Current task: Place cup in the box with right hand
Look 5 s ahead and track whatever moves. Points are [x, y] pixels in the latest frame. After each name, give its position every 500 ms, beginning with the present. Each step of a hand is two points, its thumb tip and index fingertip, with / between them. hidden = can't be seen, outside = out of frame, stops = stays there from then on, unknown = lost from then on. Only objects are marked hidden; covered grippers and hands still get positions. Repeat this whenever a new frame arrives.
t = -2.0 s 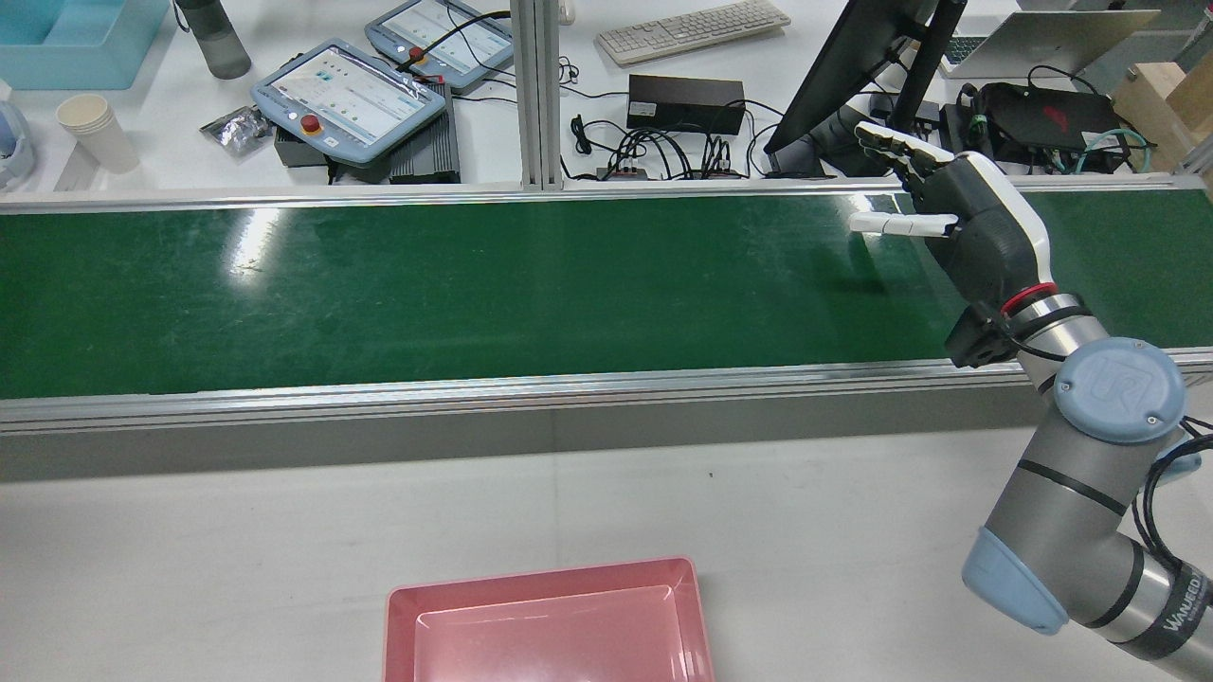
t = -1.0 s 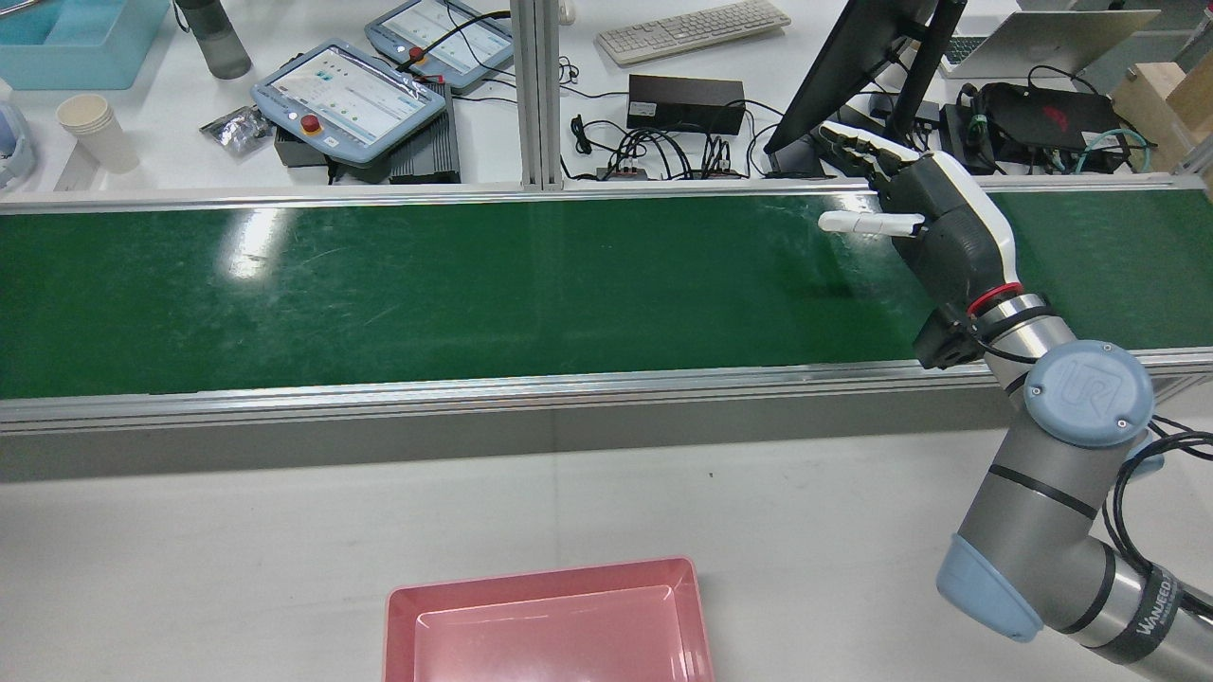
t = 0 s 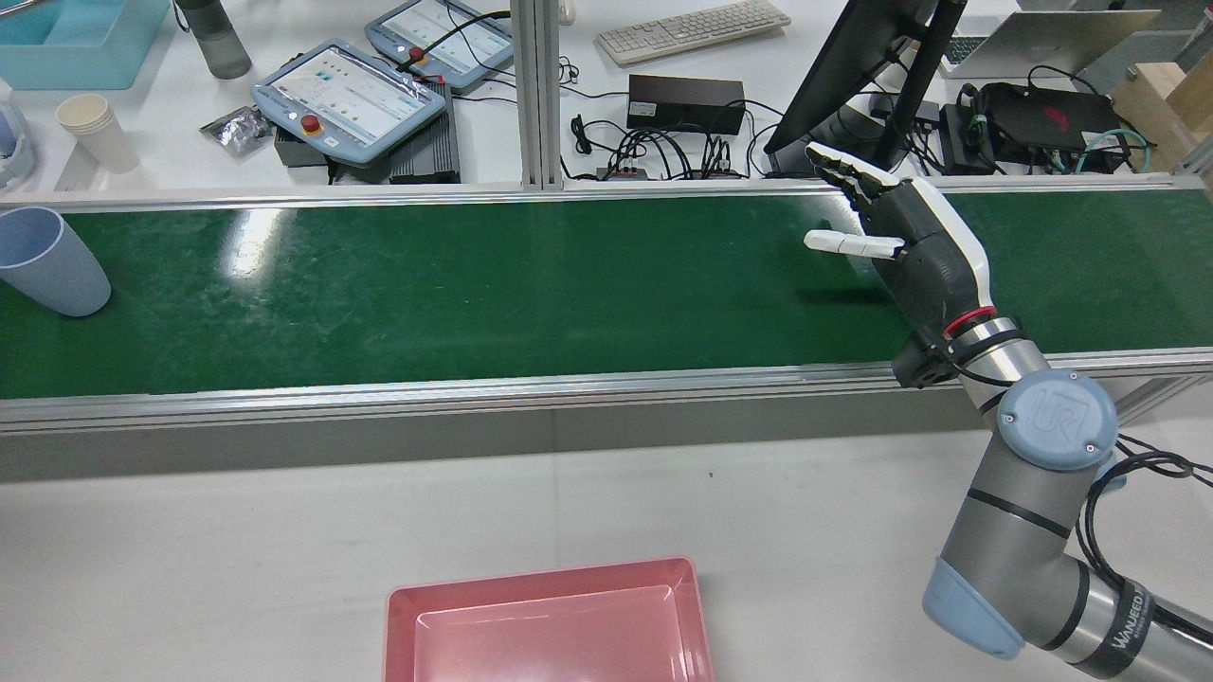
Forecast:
blue plastic cup: [47, 261] [122, 260] [200, 256] [274, 254] [347, 251] [421, 249] [496, 247] [569, 244] [648, 242] [715, 241] [784, 239]
black and white robot hand: [807, 239]/[809, 146] [796, 248]/[802, 155] [790, 264]/[796, 166] [790, 263]/[797, 167] [790, 262]/[797, 168] [789, 265]/[795, 172] [785, 265]/[791, 174] [785, 269]/[790, 180] stops

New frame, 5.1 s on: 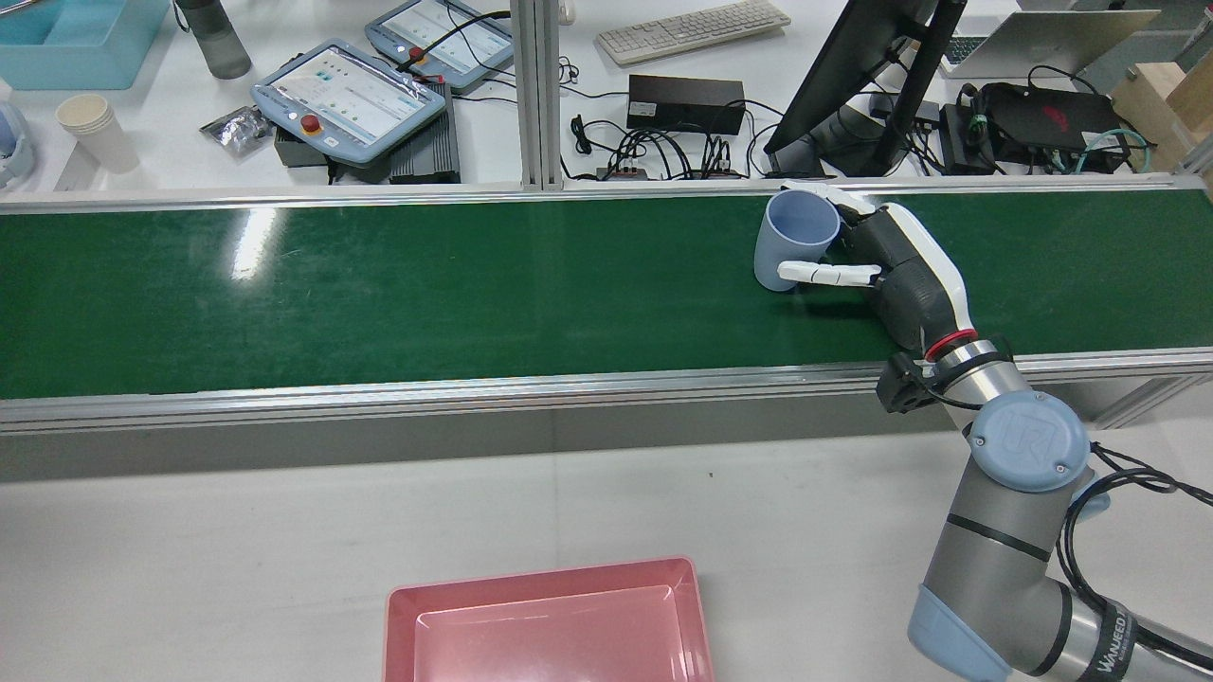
blue plastic cup: [794, 239] [820, 233] [846, 228] [833, 263] [720, 404] [622, 525] [583, 582] [560, 633] hidden hidden hidden
black and white robot hand: [779, 271]/[783, 184] [795, 253]/[790, 177] [811, 235]/[798, 171] [792, 270]/[769, 210] [682, 443]/[646, 366] [582, 588]/[536, 488] [560, 656]/[491, 492] [582, 672]/[498, 450] [695, 551]/[619, 346] [875, 354]/[807, 206] [1037, 178]/[976, 81]

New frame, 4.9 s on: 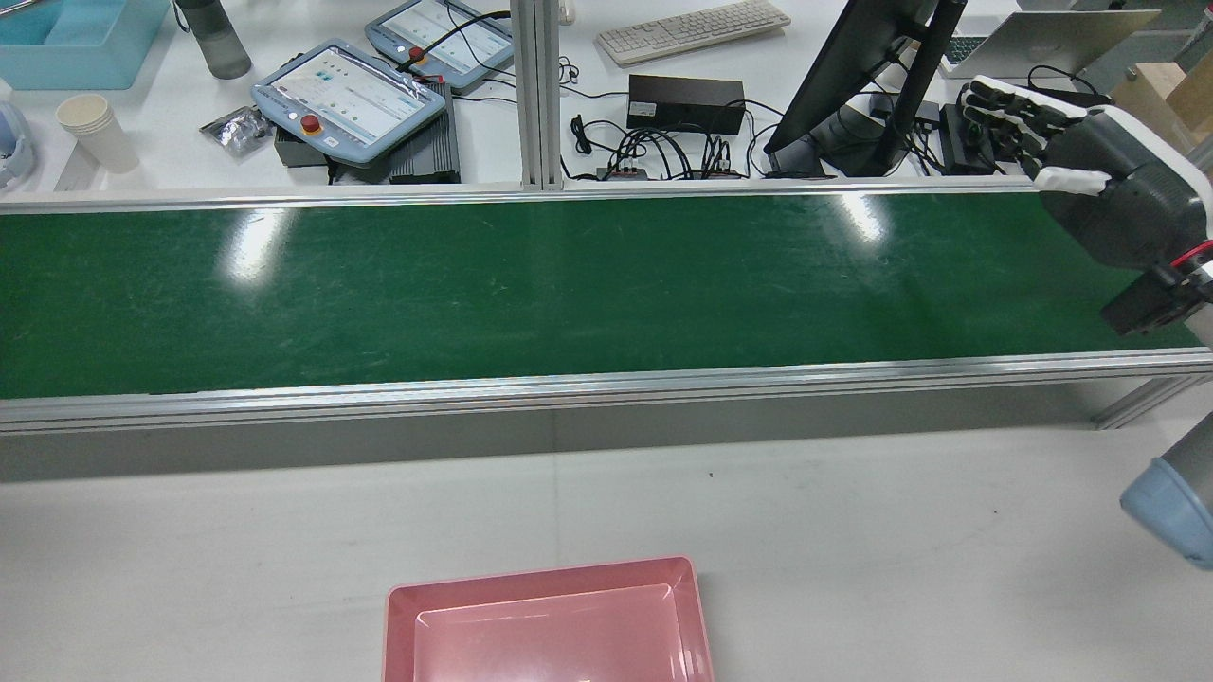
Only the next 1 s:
robot's right hand: [1019, 140] [1193, 117] outside

